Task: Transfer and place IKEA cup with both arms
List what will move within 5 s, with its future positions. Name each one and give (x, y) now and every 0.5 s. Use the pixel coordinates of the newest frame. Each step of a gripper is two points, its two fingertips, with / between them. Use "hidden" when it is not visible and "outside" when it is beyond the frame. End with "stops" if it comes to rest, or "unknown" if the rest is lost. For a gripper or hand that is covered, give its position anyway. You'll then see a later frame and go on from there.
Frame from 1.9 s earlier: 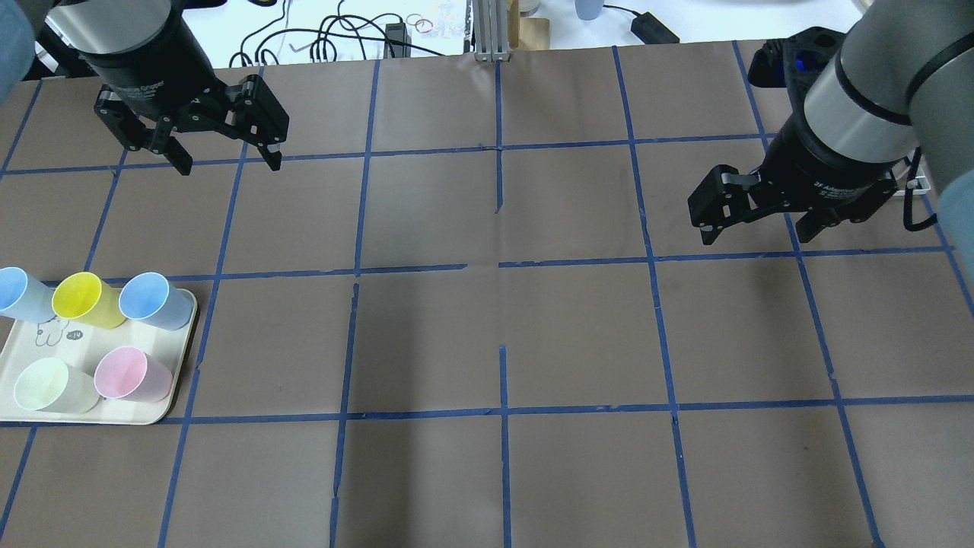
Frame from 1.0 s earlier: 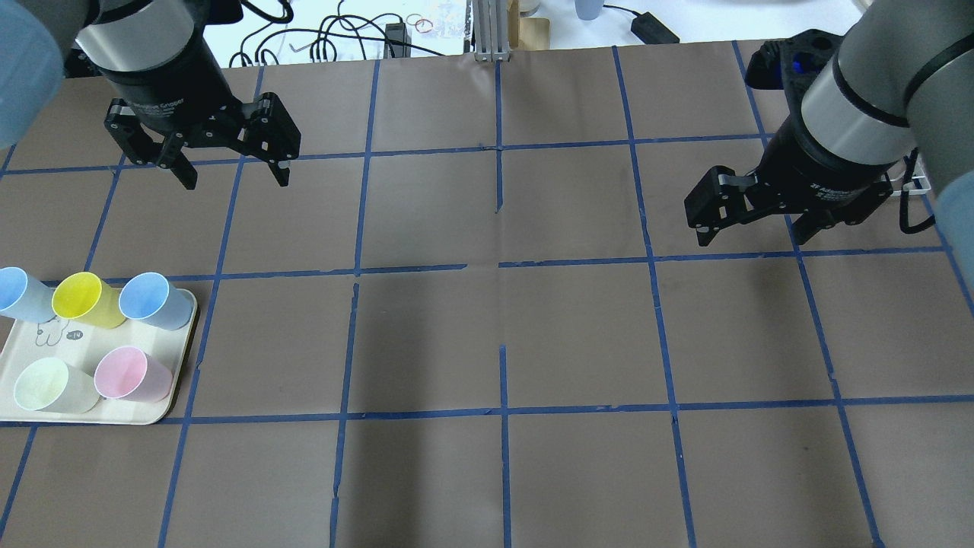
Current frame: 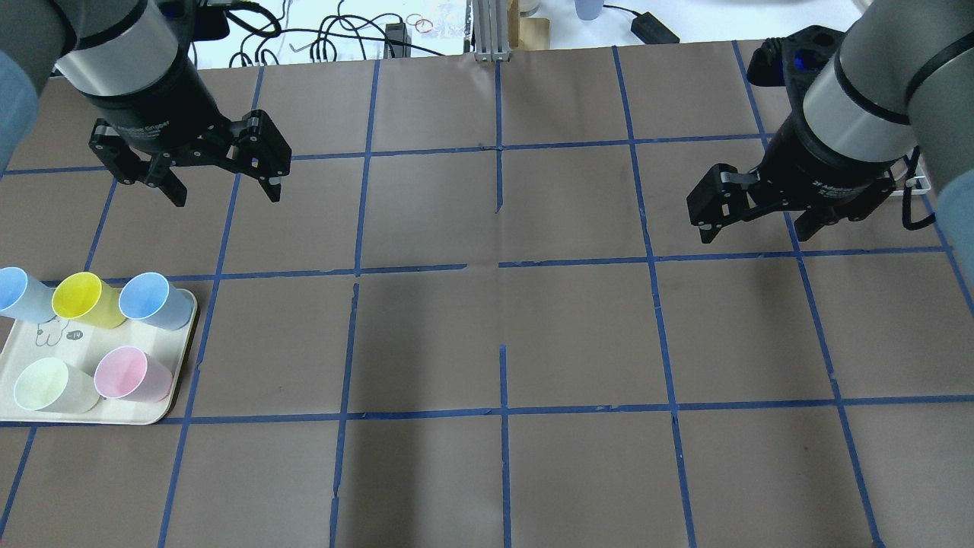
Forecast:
robot's left gripper: (187, 202)/(273, 197) (184, 187)/(271, 184) stops
robot's right gripper: (707, 234)/(795, 233) (716, 226)/(804, 227) (755, 209)/(843, 216) (800, 180)/(883, 185) (842, 163)/(918, 165) (855, 156)/(925, 153) (862, 155)/(928, 151) (853, 150)/(914, 144) (850, 148)/(909, 141) (845, 150)/(902, 144) (840, 157)/(895, 151)

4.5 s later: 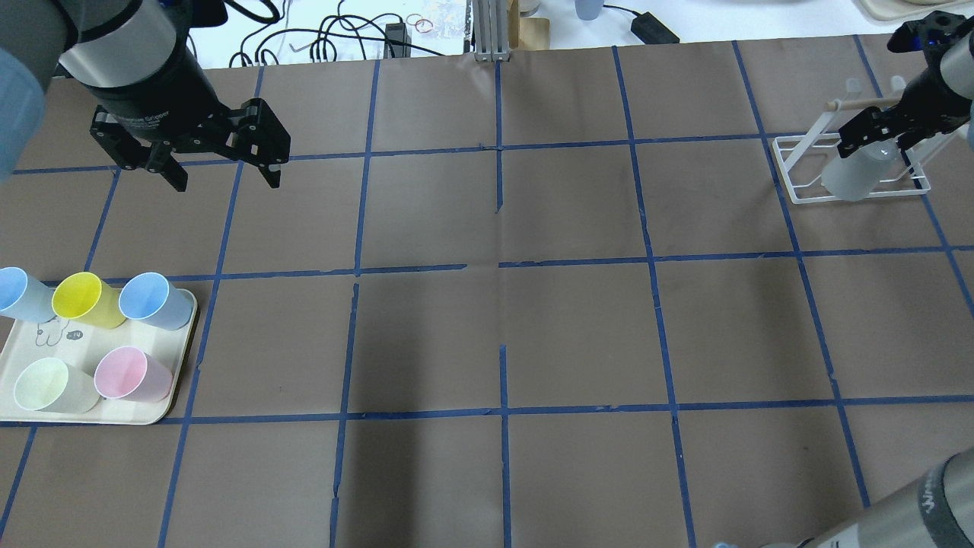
white plastic cup: (857, 172) (856, 172) (854, 172) (853, 172) (863, 164) (905, 148) (901, 141) (772, 159) (611, 179) (461, 169) (423, 155)
robot's left gripper: (187, 185)/(272, 181) (187, 185)/(272, 182) (187, 185)/(272, 182) (187, 185)/(272, 182) (186, 184)/(271, 181) (188, 187)/(273, 183) (193, 188)/(277, 185) (191, 191)/(272, 187) (120, 218)/(183, 205) (65, 260)/(87, 241) (156, 252)/(142, 216)
robot's right gripper: (845, 151)/(902, 144) (840, 157)/(894, 151) (844, 157)/(891, 152) (847, 157)/(889, 152) (856, 149)/(897, 144) (897, 131)/(944, 124) (908, 120)/(964, 111) (751, 140)/(807, 141) (581, 167)/(633, 182) (449, 132)/(493, 173) (435, 114)/(458, 172)

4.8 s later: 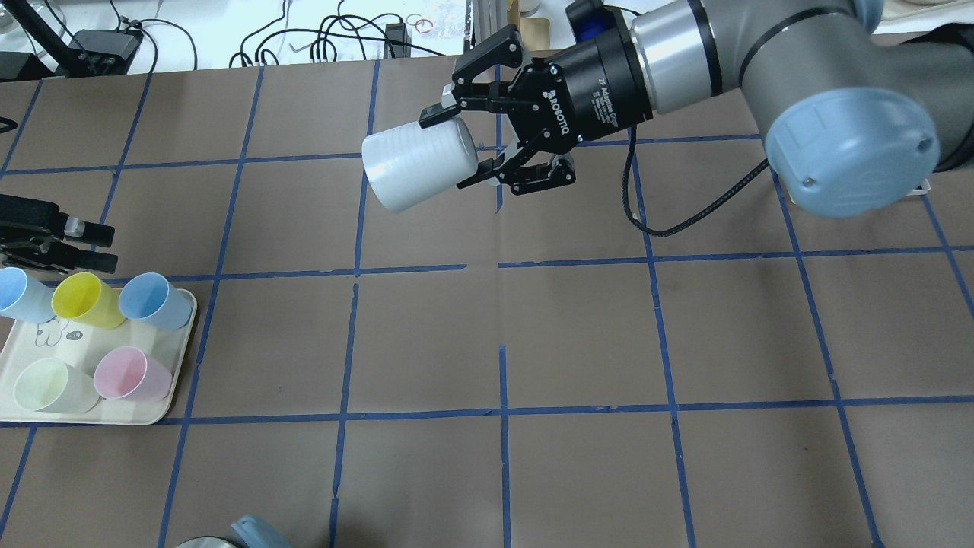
white plastic cup: (419, 163) (430, 143) (428, 137) (424, 135) (416, 139) (413, 142) (414, 143) (415, 142) (415, 142) (406, 154) (387, 178)
robot's left gripper: (110, 264)/(110, 239) (241, 216)/(223, 167) (341, 193)/(324, 133) (376, 193)/(361, 131) (388, 204)/(374, 143) (398, 210)/(388, 156) (403, 197)/(394, 152) (406, 184)/(400, 156) (402, 167)/(401, 165) stops
robot's right gripper: (424, 123)/(457, 176) (444, 106)/(458, 167) (443, 100)/(451, 164) (441, 100)/(448, 163) (430, 106)/(438, 169) (428, 108)/(436, 171) (428, 107)/(437, 170) (429, 107)/(437, 171) (429, 107)/(437, 171) (439, 89)/(447, 169) (531, 28)/(527, 122)

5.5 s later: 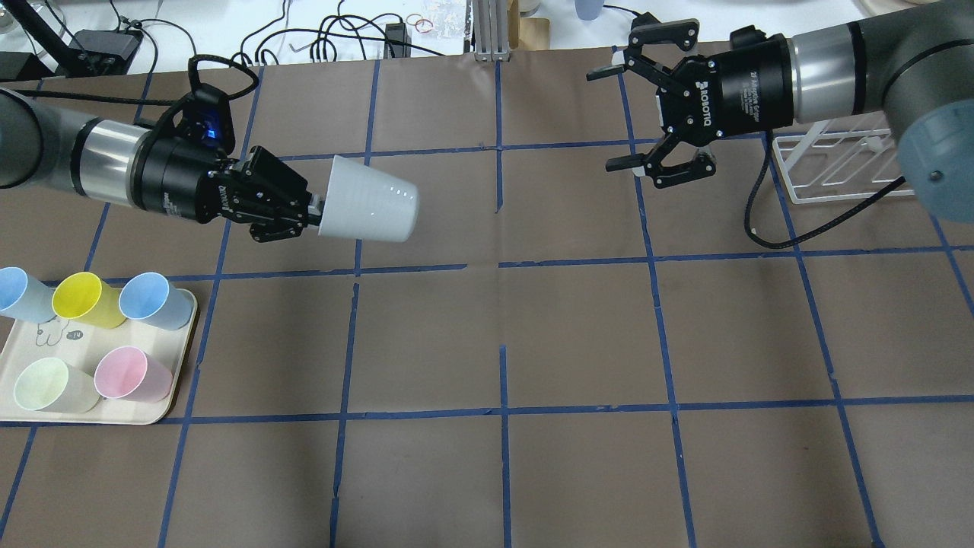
white plastic cup: (368, 201) (270, 259) (142, 288) (11, 313) (0, 333) (0, 346) (1, 362) (3, 378) stops
robot's left gripper: (353, 218)/(353, 217) (247, 271)/(248, 270) (100, 287)/(101, 287) outside outside outside outside outside outside outside outside
robot's right gripper: (588, 79)/(604, 161) (668, 179)/(723, 235) (704, 223)/(781, 256) (701, 226)/(783, 233) (707, 220)/(794, 225) (704, 231)/(792, 238) (694, 237)/(781, 242) stops

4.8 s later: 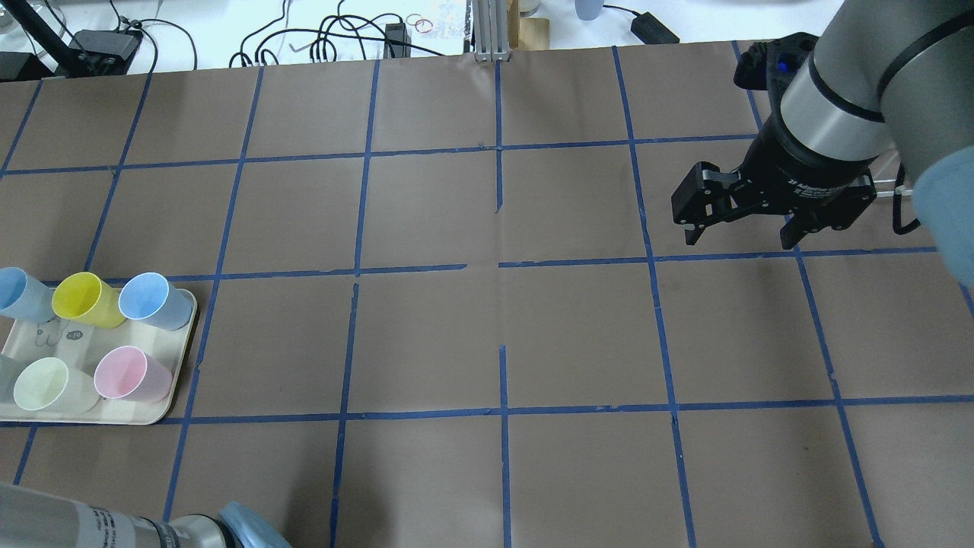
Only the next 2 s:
robot's left gripper: outside (13, 195)/(62, 206) (126, 172)/(203, 173) (177, 171)/(265, 166) (180, 176)/(268, 169)

